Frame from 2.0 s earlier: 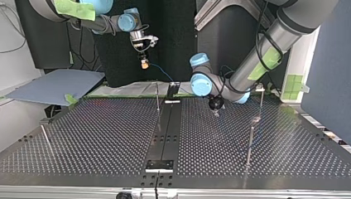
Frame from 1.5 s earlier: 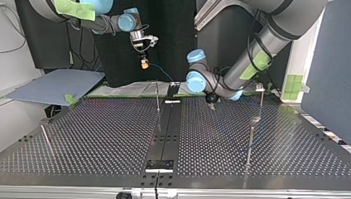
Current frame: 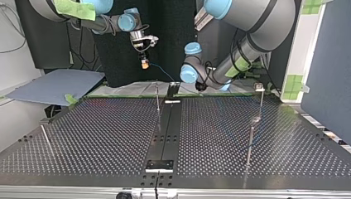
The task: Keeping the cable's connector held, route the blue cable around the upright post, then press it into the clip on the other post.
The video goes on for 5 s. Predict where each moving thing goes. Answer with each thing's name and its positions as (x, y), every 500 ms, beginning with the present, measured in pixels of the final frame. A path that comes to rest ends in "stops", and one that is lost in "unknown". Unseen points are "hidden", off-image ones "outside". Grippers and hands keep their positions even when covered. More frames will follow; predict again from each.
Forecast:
robot's left gripper: (202, 91) (195, 91) (189, 97) (188, 91) (181, 88) (173, 84) (166, 82) (167, 82) (164, 83) (166, 83) (171, 81)

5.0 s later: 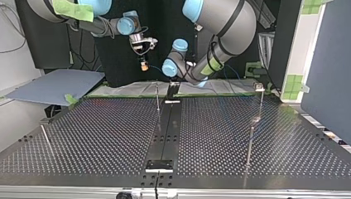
robot's left gripper: (171, 81) (176, 83) (177, 75) (174, 78) (167, 81) (167, 84) (166, 85) (167, 85) (166, 88) (167, 94) (166, 92)
robot's right gripper: (145, 66) (141, 69) (134, 72) (125, 73) (126, 76) (125, 78) (125, 80) (125, 81) (124, 83) stops

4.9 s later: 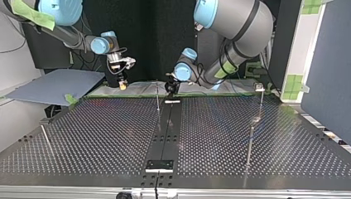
blue cable: (211, 98) (210, 99) (209, 99) (208, 100) (207, 101) (205, 102) (202, 101) (197, 97) (192, 91) (187, 87) (185, 84)
robot's left gripper: (166, 93) (167, 92) (166, 97) (169, 99) (172, 100) (175, 103) (173, 101) (175, 96) (172, 86) (170, 83) (162, 82)
robot's right gripper: (124, 86) (125, 86) (124, 90) (121, 93) (119, 97) stops

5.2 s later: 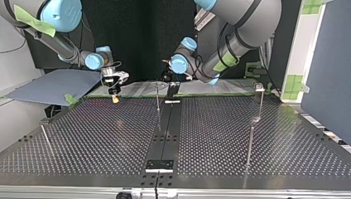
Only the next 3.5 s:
robot's left gripper: (162, 82) (163, 82) (167, 82) (175, 79) (186, 69) (194, 63) (198, 57) (198, 57)

